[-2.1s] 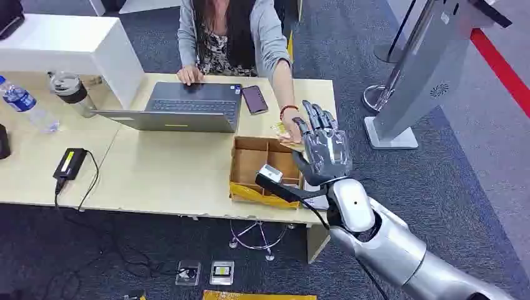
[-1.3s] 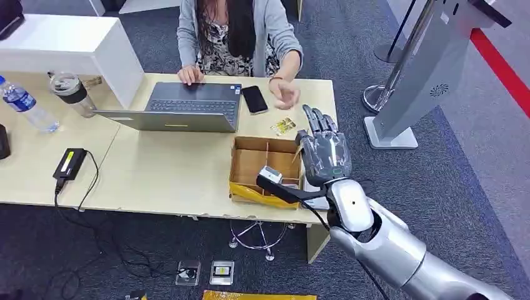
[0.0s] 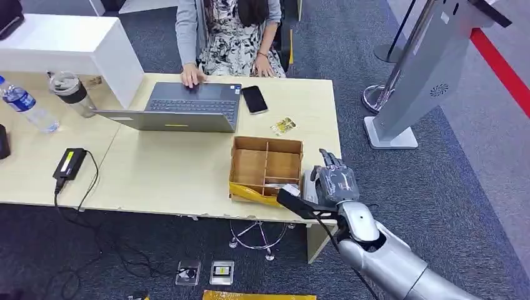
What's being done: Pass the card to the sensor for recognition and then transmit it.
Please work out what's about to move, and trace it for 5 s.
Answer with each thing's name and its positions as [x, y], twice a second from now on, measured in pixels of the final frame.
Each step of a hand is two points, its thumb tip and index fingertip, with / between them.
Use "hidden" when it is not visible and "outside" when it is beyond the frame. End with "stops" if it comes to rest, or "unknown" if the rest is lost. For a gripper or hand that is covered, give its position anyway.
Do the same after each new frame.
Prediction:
gold and white card: [311, 183] [313, 182] [316, 182] [321, 181] [330, 180] [341, 177] [346, 138] [323, 128] [298, 127] [281, 115] [278, 105]
robot hand: [315, 182]/[313, 171] [316, 183]/[316, 172] [320, 186]/[320, 176] [325, 189]/[324, 179] [333, 187]/[332, 177] [344, 183]/[342, 172] [348, 145]/[348, 132] [328, 131]/[325, 119] [305, 127]/[300, 115] [294, 139]/[294, 104] [291, 157]/[299, 105]
human hand on the left: [205, 80]/[196, 85] [205, 80]/[195, 87] [205, 81]/[194, 87] [205, 81]/[193, 87] [206, 80]/[195, 85] [207, 77]/[199, 83] [214, 74]/[207, 79] stops
human hand on the right: [254, 71]/[259, 77] [257, 75]/[263, 80] [254, 75]/[260, 80] [253, 75]/[259, 80] [252, 75]/[258, 80] [252, 73]/[258, 80] [278, 61]/[283, 69] [280, 87]/[290, 97] [277, 118]/[290, 128] [271, 108]/[274, 115] [261, 92]/[261, 99]

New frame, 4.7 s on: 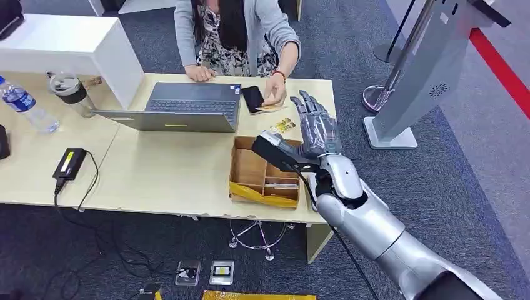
gold and white card: [271, 108] [283, 103] [294, 99] [301, 96] stops
robot hand: [287, 147]/[291, 97] [293, 164]/[305, 110] [299, 181]/[318, 122] [298, 192]/[323, 134] [285, 202]/[304, 150] [272, 212]/[282, 161] [265, 214]/[270, 164] [262, 213]/[264, 163] [261, 212]/[259, 163] [266, 209]/[265, 163] [271, 207]/[271, 163]
human hand on the left: [216, 74]/[209, 79] [216, 74]/[208, 79] [215, 74]/[208, 79] [236, 50]/[234, 58] [249, 48]/[249, 58] [217, 60]/[210, 69] [199, 61]/[189, 69] [198, 66]/[192, 73] [199, 69]/[195, 76] [203, 70]/[199, 77] [204, 72]/[197, 78]
human hand on the right: [265, 99]/[264, 105] [258, 88]/[259, 94] [251, 78]/[254, 84] [248, 74]/[253, 79] [245, 75]/[250, 80] [266, 57]/[275, 63] [283, 48]/[294, 54] [283, 51]/[294, 57] stops

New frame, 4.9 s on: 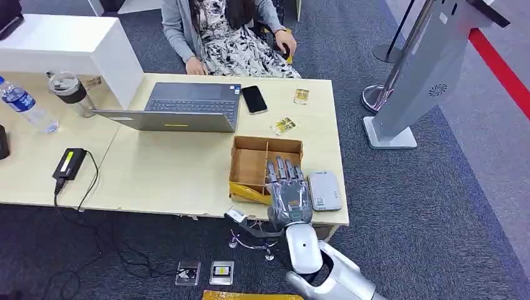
gold and white card: hidden hidden [282, 186] [282, 186] [282, 186] [281, 186] [279, 185] [278, 183] [278, 169] [267, 141] [257, 135]
robot hand: [270, 207]/[270, 163] [274, 204]/[274, 159] [277, 200]/[279, 156] [279, 202]/[280, 157] [280, 204]/[281, 159] [281, 199]/[283, 169] [282, 193]/[284, 179] [281, 188]/[282, 179] [278, 173]/[279, 160] [268, 142]/[266, 125] [254, 136]/[252, 120]
human hand on the left: [207, 71]/[202, 77] [192, 75]/[176, 83] [178, 79]/[150, 88] [173, 80]/[144, 89] [171, 80]/[144, 88] [170, 80]/[145, 87] [170, 80]/[144, 87] [170, 80]/[145, 87] [170, 76]/[149, 83] [173, 60]/[162, 65] [258, 99]/[253, 112]
human hand on the right: [283, 51]/[291, 57] [284, 54]/[291, 59] [284, 57]/[291, 62] [279, 61]/[285, 68] [273, 69]/[279, 76] [271, 72]/[278, 77] [268, 74]/[275, 79] [260, 77]/[266, 81] [253, 78]/[258, 82] outside outside

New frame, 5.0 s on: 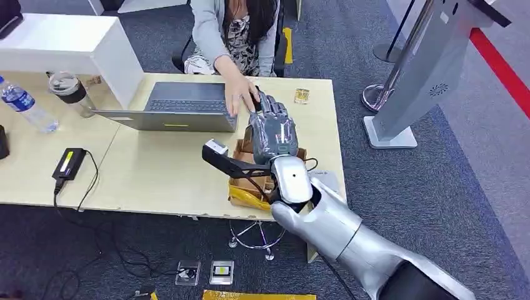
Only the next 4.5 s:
gold and white card: [257, 135] [259, 132] [263, 128] [267, 120] [272, 111] [276, 104] stops
robot hand: [254, 136]/[252, 120] [256, 138]/[255, 122] [269, 142]/[269, 126] [327, 158]/[329, 142] [384, 173]/[389, 158] [431, 186]/[437, 171] outside outside outside outside
human hand on the left: [258, 99]/[253, 112] [266, 109]/[257, 122] [270, 115]/[260, 127] [264, 103]/[255, 113] [258, 92]/[251, 100] [253, 83]/[247, 89] stops

